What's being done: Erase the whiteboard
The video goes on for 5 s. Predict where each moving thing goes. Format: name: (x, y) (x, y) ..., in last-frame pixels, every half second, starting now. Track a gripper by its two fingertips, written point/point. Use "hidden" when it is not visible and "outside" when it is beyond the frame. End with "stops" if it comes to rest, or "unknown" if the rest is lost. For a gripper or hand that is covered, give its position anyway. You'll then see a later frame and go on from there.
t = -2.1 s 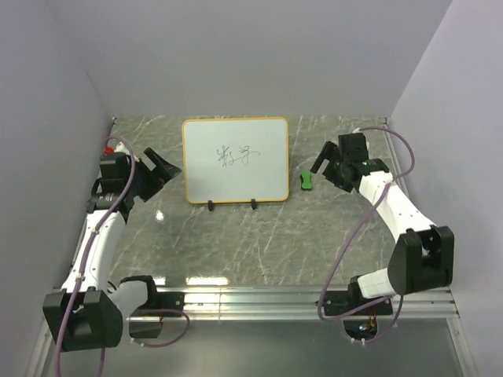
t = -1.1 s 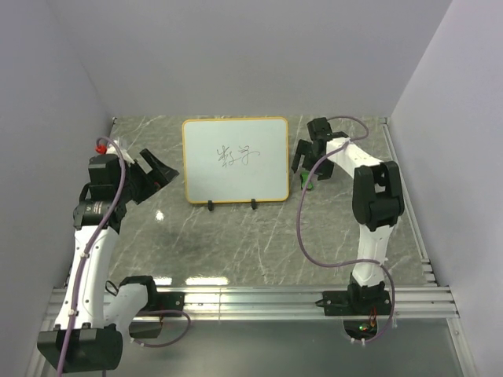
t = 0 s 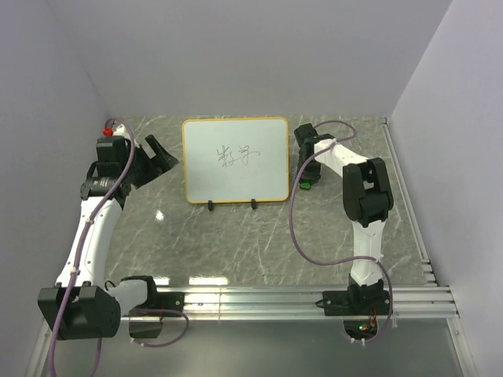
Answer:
green eraser: (307, 180) (301, 162) (274, 148) (255, 149) (256, 155) (256, 162) hidden hidden hidden hidden hidden
robot's left gripper: (154, 173)/(176, 160) (143, 151)/(160, 141) (172, 143)/(175, 138) (192, 149)/(190, 140) (191, 141)/(192, 139) (198, 145)/(199, 145) (201, 146)/(201, 146) (199, 150)/(199, 150) stops
robot's right gripper: (303, 183)/(310, 184) (311, 165)/(319, 167) (256, 137)/(264, 139) (243, 149)/(251, 151) (247, 154)/(255, 155) (255, 163)/(262, 165) (244, 148)/(250, 150) (200, 153)/(206, 156) (226, 158)/(232, 162) (261, 135)/(266, 140) (208, 155)/(213, 159)

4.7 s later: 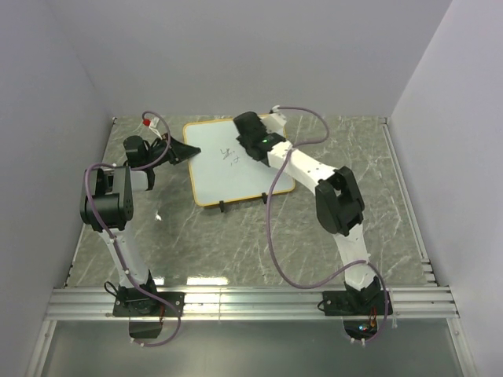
green eraser: hidden hidden hidden hidden (215, 157) hidden hidden (254, 162) (263, 156) (249, 161) (235, 165)
robot's right gripper: (244, 137)/(249, 142) (208, 163)/(213, 167) (258, 137)/(262, 142) (238, 144)/(242, 149) (213, 153)/(218, 158) (262, 151)/(266, 156) (230, 160)/(235, 164) (226, 171)/(231, 175) (260, 152)/(265, 157) (212, 152)/(217, 157) (224, 157)/(229, 161)

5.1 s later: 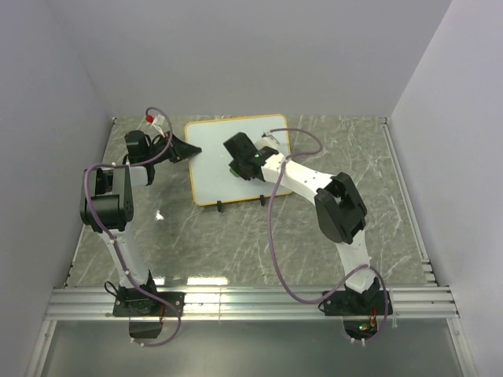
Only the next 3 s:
green eraser: (239, 170) (248, 176) (262, 180) (294, 183) (321, 187) (318, 197) (318, 197)
robot's left gripper: (200, 151)/(201, 150) (201, 149)/(202, 149) (196, 163)/(209, 161) (168, 164)/(188, 157) (138, 170)/(162, 157) (126, 181)/(152, 166) (115, 180)/(143, 165)
robot's right gripper: (237, 166)/(242, 170) (245, 172)/(250, 176) (259, 177)/(265, 181) (266, 173)/(272, 176) (316, 186)/(322, 189) (299, 189)/(320, 199) (315, 165)/(336, 175)

